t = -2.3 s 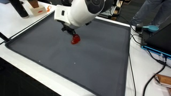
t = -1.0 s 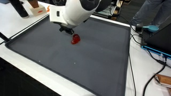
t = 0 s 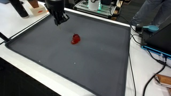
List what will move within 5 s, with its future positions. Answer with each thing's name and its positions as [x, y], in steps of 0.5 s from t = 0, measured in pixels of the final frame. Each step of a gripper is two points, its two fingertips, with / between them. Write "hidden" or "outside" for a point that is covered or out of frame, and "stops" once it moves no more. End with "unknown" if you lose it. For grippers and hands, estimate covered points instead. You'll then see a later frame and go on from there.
wooden stick: [59, 26] [60, 27] [68, 29] [75, 31] [78, 36] [79, 38] [80, 39] [80, 39] [80, 39] [78, 36] [75, 31]
gripper: [58, 22]/[59, 23] [57, 21]/[59, 22] [64, 23]/[66, 23] [71, 27]/[73, 27] [75, 32]/[76, 32] [76, 34]/[78, 34] [77, 35]/[78, 35] [78, 35]/[79, 35] [78, 35]/[79, 35] [76, 34]/[78, 33] [73, 27]/[74, 27]

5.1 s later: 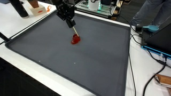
wooden stick: [75, 31] [69, 23] [67, 19] [67, 20] [69, 23] [70, 27] [72, 30] [74, 32] [75, 33] [74, 34] [72, 32]
gripper: [72, 26]/[73, 26] [66, 17]/[68, 17] [64, 14]/[66, 14] [64, 14]/[66, 14] [66, 18]/[67, 18] [67, 22]/[68, 22] [69, 26]/[70, 26] [71, 29]/[72, 29] [72, 31]/[73, 30] [71, 31]/[73, 30] [69, 29]/[70, 29]

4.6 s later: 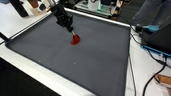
wooden stick: [74, 34] [71, 32] [68, 28] [66, 25] [64, 23] [61, 24] [59, 26] [57, 27] [57, 28] [57, 30] [57, 31]
gripper: [71, 31]/[72, 30] [68, 28]/[69, 28] [65, 24]/[67, 24] [63, 19]/[65, 19] [61, 18]/[63, 18] [60, 19]/[61, 20] [58, 22]/[59, 23] [57, 24]/[58, 26] [57, 26]/[58, 28] [57, 28]/[58, 30] [57, 29]/[58, 31]

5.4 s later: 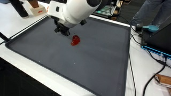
wooden stick: [57, 32] [58, 31] [61, 31] [64, 30] [69, 30] [77, 33] [81, 36] [82, 39] [82, 40] [80, 39] [77, 37]
gripper: [57, 30]/[58, 31] [58, 29]/[59, 30] [57, 27]/[58, 28] [59, 24]/[60, 25] [65, 26]/[66, 25] [73, 29]/[75, 28] [78, 33]/[80, 32] [78, 36]/[80, 35] [79, 37]/[80, 36] [77, 36]/[78, 36] [73, 33]/[75, 33]

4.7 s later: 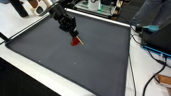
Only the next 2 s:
wooden stick: [79, 39] [75, 35] [71, 31] [70, 29] [69, 28]
gripper: [76, 36]/[77, 35] [72, 31]/[73, 31] [68, 26]/[70, 26] [66, 23]/[68, 24] [66, 23]/[68, 23]

